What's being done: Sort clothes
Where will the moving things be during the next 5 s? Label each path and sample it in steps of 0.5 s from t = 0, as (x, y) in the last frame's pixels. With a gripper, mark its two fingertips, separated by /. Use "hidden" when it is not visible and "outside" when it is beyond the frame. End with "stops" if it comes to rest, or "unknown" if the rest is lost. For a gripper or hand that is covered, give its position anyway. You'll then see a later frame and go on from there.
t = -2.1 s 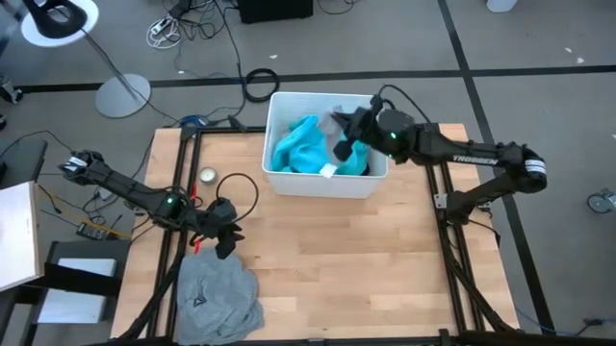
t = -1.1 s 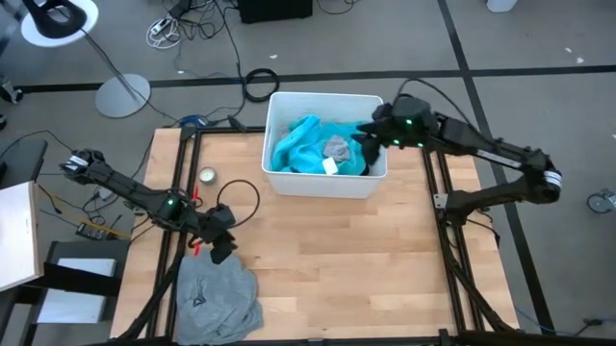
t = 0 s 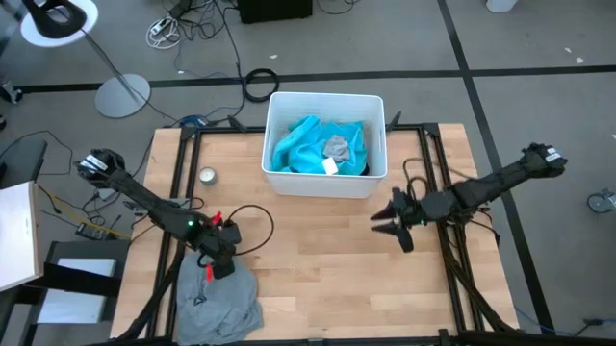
grey shirt: (218, 298) (231, 279) (281, 218) (281, 189) (293, 133) (332, 127) (343, 137) (339, 141) (336, 141) stops
robot's left gripper: (232, 253)/(232, 253) (240, 234)/(240, 234) (252, 193)/(252, 193) (266, 137)/(266, 137) (274, 62)/(274, 62) (336, 28)/(336, 28) (323, 98)/(323, 98) (325, 138)/(326, 140) (314, 138)/(318, 144) (290, 140)/(292, 149) (286, 199)/(286, 209)

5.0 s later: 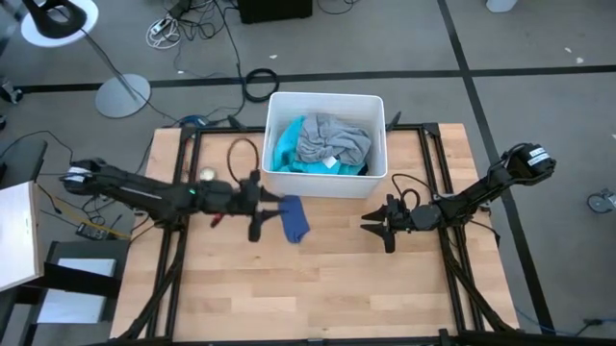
dark blue sock: (294, 218) (294, 218) (300, 220) (315, 203) (316, 149) (309, 145) (306, 161) stops
robot's left gripper: (286, 199)/(286, 209) (297, 217)/(298, 226) (306, 230)/(306, 231) (322, 210)/(322, 210) (319, 122)/(320, 123) (310, 114)/(313, 121) (281, 118)/(284, 126) (258, 175)/(258, 184) (256, 193)/(256, 200) (247, 194)/(247, 201) (238, 196)/(238, 204)

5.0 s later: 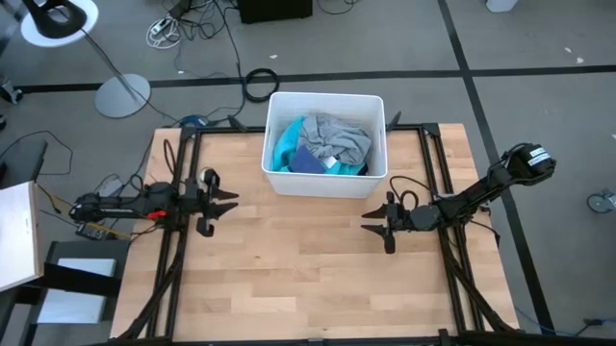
robot's right gripper: (361, 226)/(362, 217) (361, 226)/(362, 217) (361, 226)/(362, 217) (360, 221)/(361, 211) (372, 216)/(372, 207) (387, 206)/(387, 197) (386, 209)/(385, 200) (383, 203)/(383, 194) (382, 196)/(382, 187) (388, 167)/(394, 161) (389, 164)/(395, 159)

